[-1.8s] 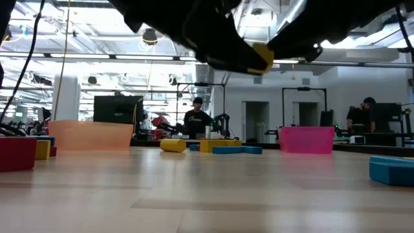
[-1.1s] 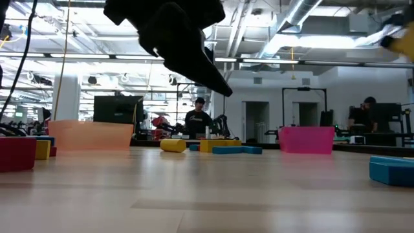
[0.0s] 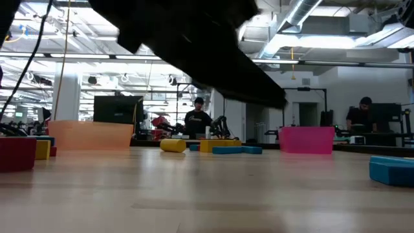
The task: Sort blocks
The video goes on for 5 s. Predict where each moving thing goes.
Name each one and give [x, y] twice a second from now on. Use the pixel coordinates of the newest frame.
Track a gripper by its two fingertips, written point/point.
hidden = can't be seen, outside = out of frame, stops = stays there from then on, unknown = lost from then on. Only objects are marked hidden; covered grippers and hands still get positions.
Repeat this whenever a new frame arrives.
red rectangular block: hidden hidden hidden hidden hidden hidden hidden hidden hidden [411, 166] [392, 127]
flat blue block: [396, 165] [396, 165] [396, 165] [396, 165] [396, 165] [396, 165] [396, 165] [396, 165] [384, 165] [364, 164] [362, 163]
flat yellow block: [411, 164] [411, 164] [411, 164] [411, 164] [411, 164] [411, 164] [411, 164] [411, 164] [403, 165] [389, 166] [387, 166]
robot's left gripper: [288, 106]/[285, 98] [353, 147]/[369, 150] [372, 130]/[395, 130] [373, 134]/[394, 133] [311, 176]/[316, 184] [271, 165]/[266, 170] [253, 178]/[245, 185] [253, 179]/[245, 186] [255, 179]/[247, 187] [255, 177]/[246, 184] [254, 168]/[246, 175]

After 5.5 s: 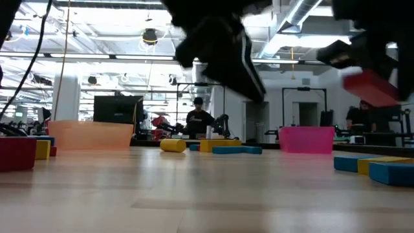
red rectangular block: [373, 89] [310, 31] [292, 5] [290, 6] [289, 6] [287, 6] [227, 34] [164, 66] [149, 87] [134, 108] [122, 126]
robot's left gripper: [264, 88]/[260, 95] [271, 8]/[258, 19] outside/[267, 3] outside outside outside [229, 40]/[225, 43] [153, 49]/[153, 50] [123, 80]/[124, 80] [119, 103]/[120, 104] [122, 123]/[123, 124]
robot's right gripper: [396, 102]/[377, 104] [323, 39]/[311, 45] [307, 12]/[297, 20] [305, 15]/[295, 22] [304, 14]/[294, 21] [305, 13]/[295, 21] [307, 43]/[292, 52] [307, 52]/[293, 61] [310, 60]/[298, 68] [307, 55]/[294, 64] [307, 54]/[294, 63]

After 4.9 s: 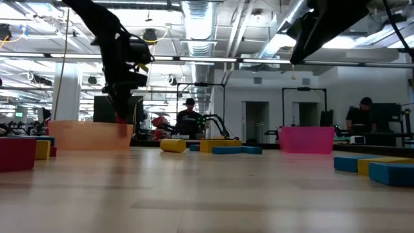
red rectangular block: [122, 125] [124, 129] [126, 133] stops
robot's left gripper: [121, 120]/[122, 121] [125, 128]/[126, 128] [125, 128]/[127, 128] [130, 120]/[132, 120] [142, 90]/[144, 89] [148, 57]/[147, 54] [121, 66]/[114, 61] [112, 90]/[103, 85] [50, 109]/[31, 100] outside outside
robot's right gripper: [307, 54]/[294, 63] [307, 54]/[294, 63] [307, 54]/[294, 63] [306, 54]/[294, 63] [303, 52]/[291, 61] [289, 48]/[278, 57] [265, 75]/[256, 77] [254, 129]/[252, 126] [235, 114]/[231, 116] [230, 106]/[225, 108] [227, 103]/[222, 106]

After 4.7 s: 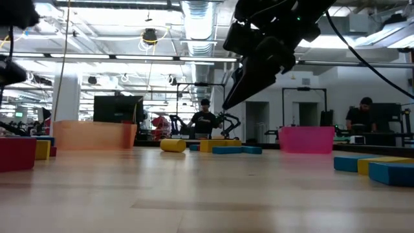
long blue block: hidden hidden hidden [104, 157] [128, 155] [125, 155] [123, 153] [145, 144] [166, 134] [183, 119] [192, 96]
red arch block: [8, 155] [8, 155] [51, 151] [87, 149] [102, 149] [93, 149] [74, 148] stops
robot's left gripper: outside outside [63, 153]/[47, 156] [135, 145]/[131, 148] [144, 137]/[140, 139] [135, 151]/[125, 156] [110, 159]/[96, 162] [104, 159]/[94, 163] [135, 154]/[128, 156] [185, 114]/[177, 105] [197, 86]/[187, 74]
robot's right gripper: [228, 105]/[224, 107] [227, 103]/[222, 106] [228, 104]/[223, 107] [232, 104]/[226, 107] [239, 110]/[233, 112] [236, 107]/[230, 110] [239, 109]/[232, 112] [240, 109]/[233, 111] [247, 101]/[232, 98] [248, 82]/[233, 70] [230, 67]/[222, 57]

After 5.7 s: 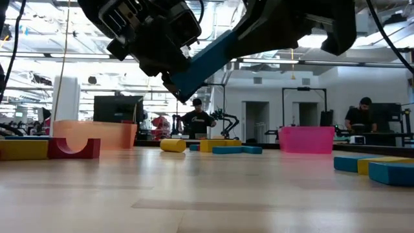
long blue block: [205, 63] [221, 64] [227, 61] [220, 52] [225, 62] [217, 58] [221, 62] [226, 67] [224, 65] [221, 61] [223, 56]
robot's left gripper: [202, 86]/[190, 70] [203, 92]/[196, 80] [209, 75]/[206, 65] [212, 70]/[209, 59] [213, 68]/[211, 59] [212, 71]/[210, 62] [213, 70]/[211, 61] [214, 67]/[212, 57] [211, 73]/[210, 66] [211, 74]/[210, 66] [212, 71]/[212, 63]
robot's right gripper: [225, 57]/[222, 53] [242, 47]/[240, 47] [241, 53]/[239, 53] [234, 42]/[232, 43] [240, 55]/[239, 56] [230, 48]/[229, 48] [226, 43]/[225, 44] [239, 60]/[238, 61] [237, 54]/[236, 55] [232, 47]/[231, 48] [225, 37]/[224, 39]

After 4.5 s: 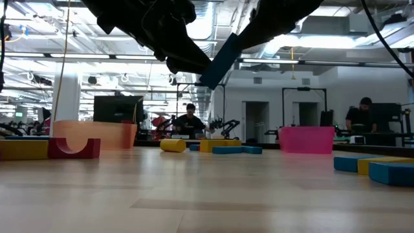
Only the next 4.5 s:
long blue block: [221, 61] [223, 56] [225, 59] [240, 80] [265, 94] [290, 106] [301, 119] [305, 124] [304, 131] [303, 137]
robot's left gripper: [211, 74]/[210, 66] [212, 71]/[212, 63] [214, 70]/[213, 61] [197, 84]/[198, 80] [191, 97]/[189, 90] [188, 85]/[182, 76] [188, 82]/[180, 73] stops
robot's right gripper: [232, 47]/[231, 48] [225, 37]/[224, 39] [220, 35]/[220, 37] [235, 69]/[237, 69] [259, 74]/[261, 74] [285, 99]/[288, 99] [296, 109]/[300, 109] [301, 113]/[305, 113] [298, 122]/[301, 122] [296, 126]/[300, 126]

